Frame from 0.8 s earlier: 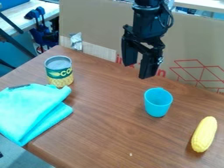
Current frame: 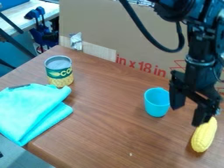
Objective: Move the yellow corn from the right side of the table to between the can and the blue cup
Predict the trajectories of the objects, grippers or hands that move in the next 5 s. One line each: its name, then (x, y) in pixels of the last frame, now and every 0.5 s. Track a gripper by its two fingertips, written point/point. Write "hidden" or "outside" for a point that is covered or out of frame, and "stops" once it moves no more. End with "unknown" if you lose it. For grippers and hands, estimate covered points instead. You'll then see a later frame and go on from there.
yellow corn cob: (204, 134) (204, 134) (204, 134) (205, 135) (204, 134) (196, 113) (170, 85) (134, 73) (117, 73) (118, 81) (119, 84)
black robot gripper: (177, 108)/(199, 125) (176, 121)/(199, 138) (187, 125)/(213, 142) (190, 132)/(217, 148) (189, 137)/(211, 151) (182, 119)/(202, 130) (157, 90)/(176, 100) (124, 79)/(141, 87) (109, 80)/(124, 86) (108, 88)/(123, 93) (108, 89)/(125, 94)

